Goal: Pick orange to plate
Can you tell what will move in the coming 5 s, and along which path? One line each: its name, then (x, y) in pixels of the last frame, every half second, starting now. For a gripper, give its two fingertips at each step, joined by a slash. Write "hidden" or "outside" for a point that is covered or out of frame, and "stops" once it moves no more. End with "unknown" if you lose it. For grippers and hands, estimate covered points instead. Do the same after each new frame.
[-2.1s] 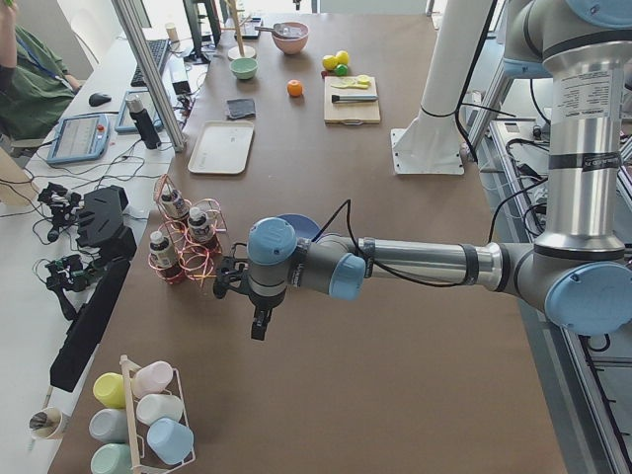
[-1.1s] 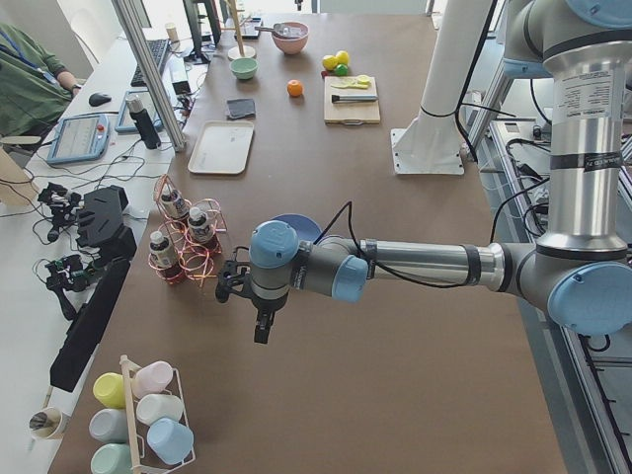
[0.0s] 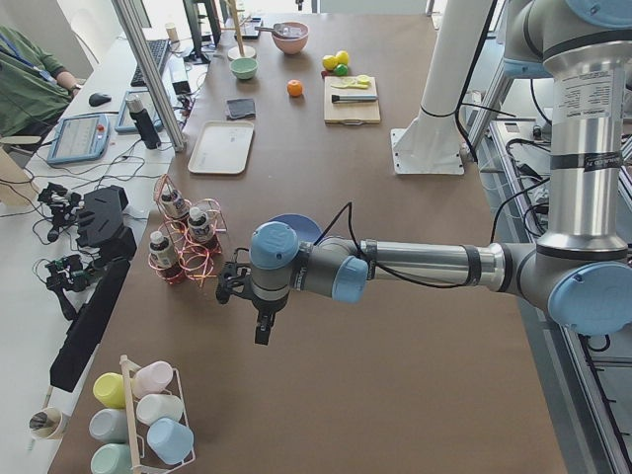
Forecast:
robot's left gripper: (263, 338)/(272, 303) (262, 337)/(271, 303) (261, 336)/(270, 301) (261, 333)/(270, 300) (260, 332)/(269, 298) (261, 333)/(270, 299) (260, 333)/(270, 299) (255, 329)/(265, 295) (252, 330)/(262, 297) (251, 326)/(262, 293) (259, 301)/(266, 271)

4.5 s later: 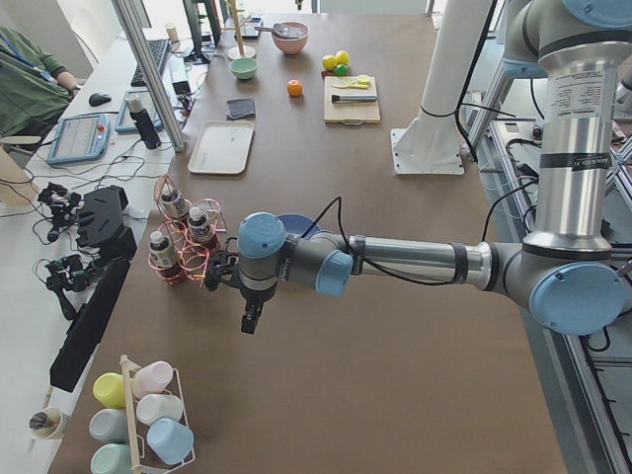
blue plate: (290, 239) (290, 239) (290, 239) (290, 241) (292, 242) (296, 238) (297, 216) (296, 185) (295, 154) (301, 141) (313, 139)
robot's left gripper: (251, 327)/(262, 294) (258, 302)/(266, 272) (276, 287)/(280, 259) (284, 279)/(289, 253) (288, 278)/(292, 257) (292, 270)/(293, 266) (290, 252)/(290, 250) (284, 211)/(284, 209) (291, 173)/(291, 172) (317, 160)/(317, 159) (321, 159)/(320, 158)
robot's right gripper: (299, 11)/(297, 5) (299, 11)/(297, 6) (300, 12)/(298, 6) (299, 11)/(297, 5) (299, 11)/(297, 5) (299, 11)/(298, 5) (297, 12)/(295, 6) (291, 25)/(290, 19) (283, 44)/(284, 37) (283, 67)/(284, 58) (286, 78)/(288, 69)

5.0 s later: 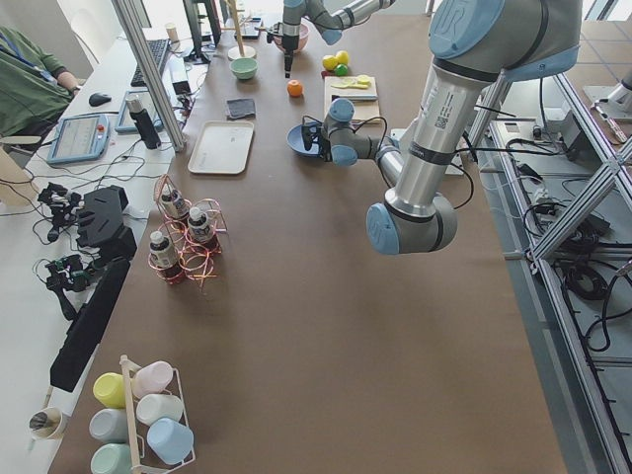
blue plate: (314, 139) (306, 144) (300, 147) stops
orange: (294, 88) (294, 88) (294, 88) (294, 88) (294, 88) (296, 99) (299, 113) (300, 126) (301, 138) stops
robot's left gripper: (319, 159)/(319, 158) (304, 167)/(304, 165) (300, 171)/(297, 154) (300, 171)/(296, 150) (298, 171)/(295, 151) (280, 177)/(282, 156) (265, 203)/(271, 181) (260, 243)/(265, 219) (260, 258)/(266, 234) stops
robot's right gripper: (287, 79)/(288, 69) (289, 83)/(290, 73) (292, 88)/(292, 77) (292, 93)/(293, 81) (292, 95)/(292, 84) (288, 96)/(288, 87) (292, 115)/(292, 106) (298, 135)/(298, 125) (298, 146)/(298, 135) (298, 150)/(298, 139) (291, 141)/(291, 128)

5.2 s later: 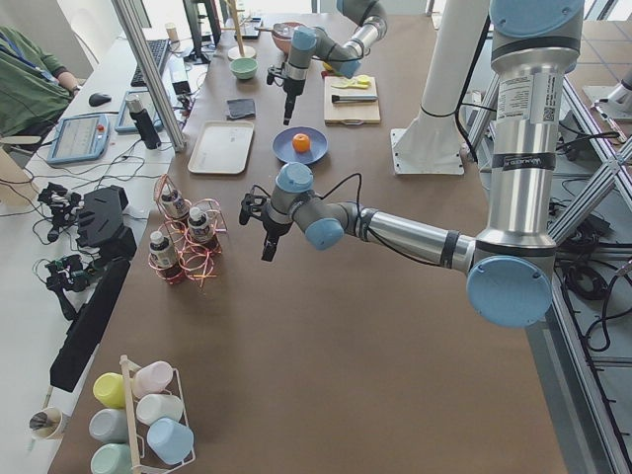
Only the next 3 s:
robot's left gripper: (264, 260)/(269, 235) (260, 281)/(270, 255) (241, 324)/(258, 293) (256, 351)/(272, 317) (259, 356)/(275, 321) (256, 354)/(273, 319) (255, 352)/(272, 318)
robot's right gripper: (286, 127)/(287, 116) (287, 80)/(288, 68) (297, 39)/(295, 29) (309, 12)/(308, 3) (313, 0)/outside stops

